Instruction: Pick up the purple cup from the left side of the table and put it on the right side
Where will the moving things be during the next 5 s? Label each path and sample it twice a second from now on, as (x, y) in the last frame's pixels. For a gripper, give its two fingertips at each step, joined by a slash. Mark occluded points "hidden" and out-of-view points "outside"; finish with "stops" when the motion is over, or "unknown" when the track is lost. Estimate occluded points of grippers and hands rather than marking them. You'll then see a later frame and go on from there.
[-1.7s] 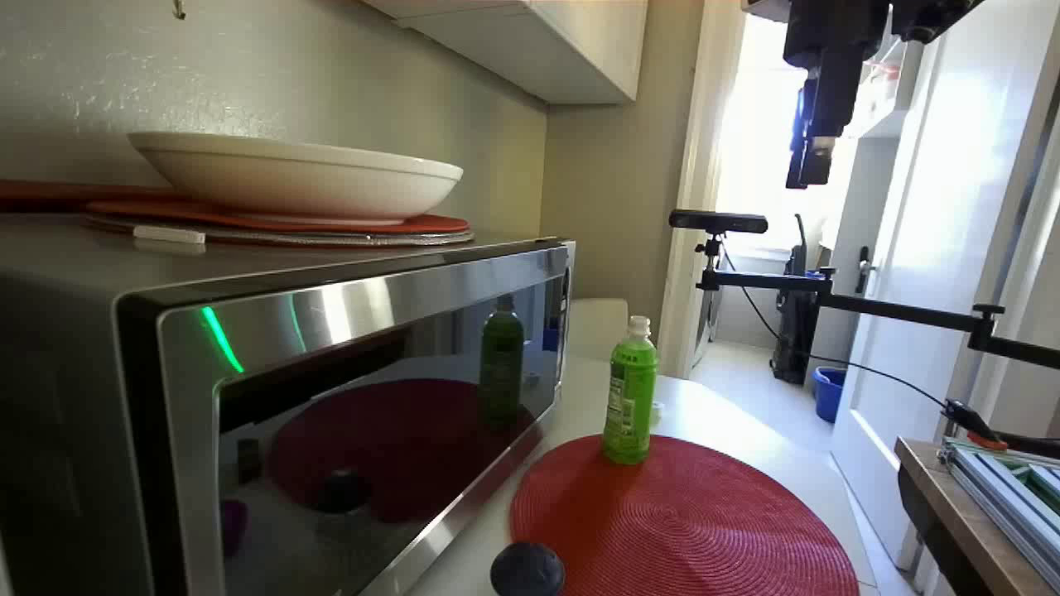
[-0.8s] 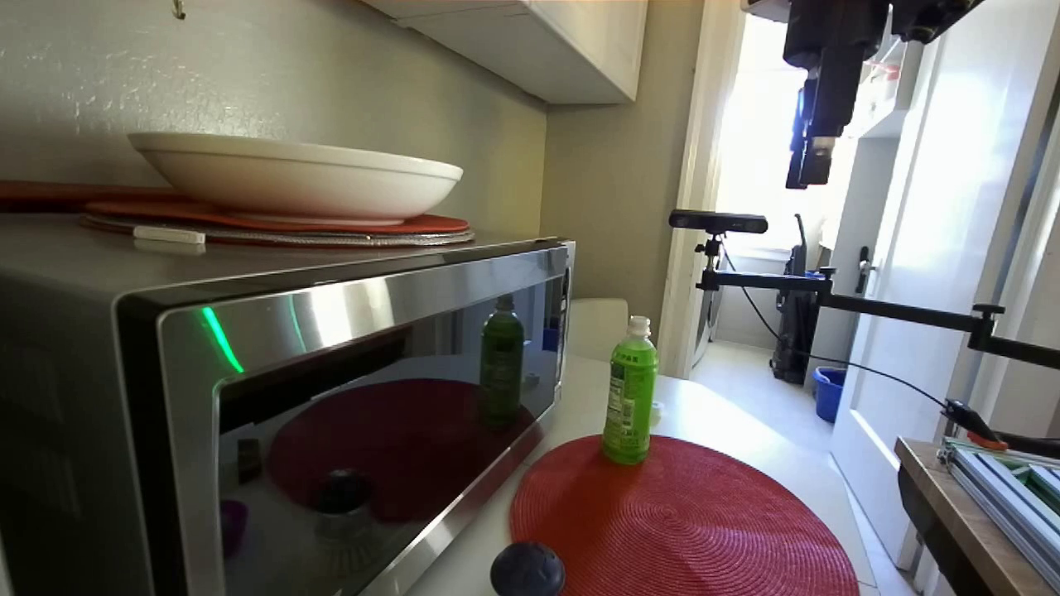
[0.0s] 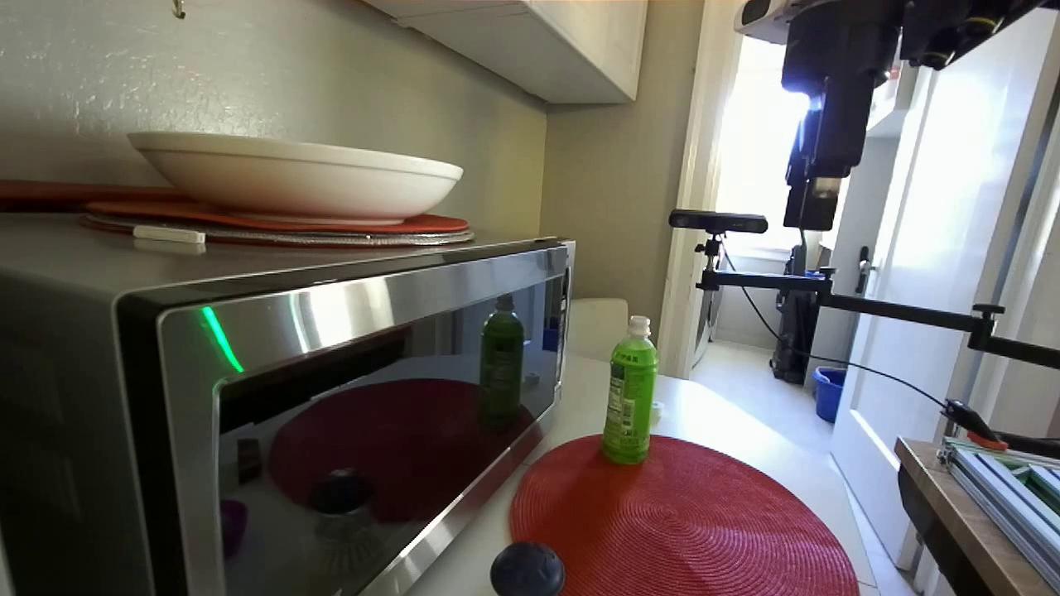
gripper: (793, 230)/(812, 234) (764, 300)/(788, 324) (754, 399)/(799, 460) (749, 439)/(804, 519) (751, 464)/(815, 560) (744, 560)/outside outside outside outside outside outside

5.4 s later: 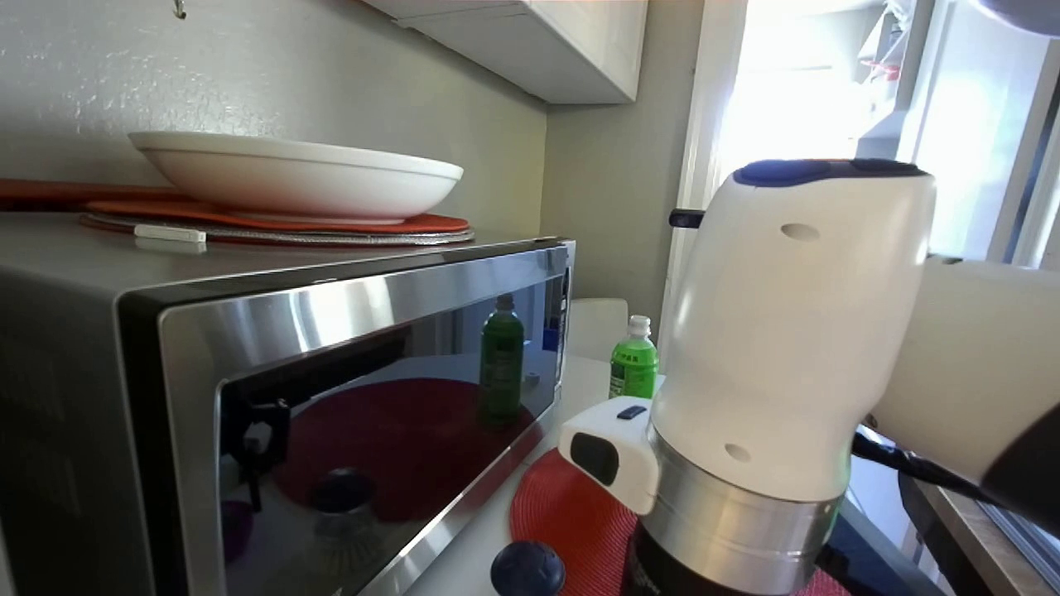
purple cup: hidden hidden (764, 594) (740, 496) (721, 409) (728, 406) (734, 403) (739, 403) (739, 415) (740, 430) (739, 435)
gripper: outside outside (757, 594)/outside (765, 468)/(784, 514) (732, 391)/(732, 413) (742, 382)/(739, 398) (748, 390)/(742, 406) (751, 394)/(744, 409) (749, 406)/(742, 421) (753, 425)/(746, 439) (752, 420)/(743, 441)

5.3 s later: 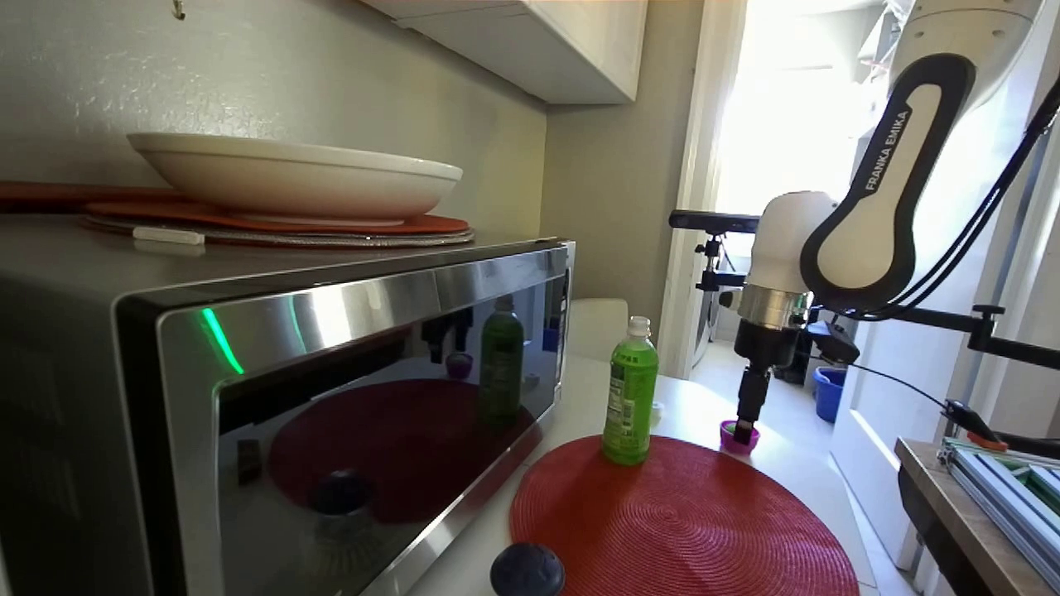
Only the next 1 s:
gripper: (747, 421)/(743, 443) (741, 403)/(745, 427) (744, 380)/(749, 402)

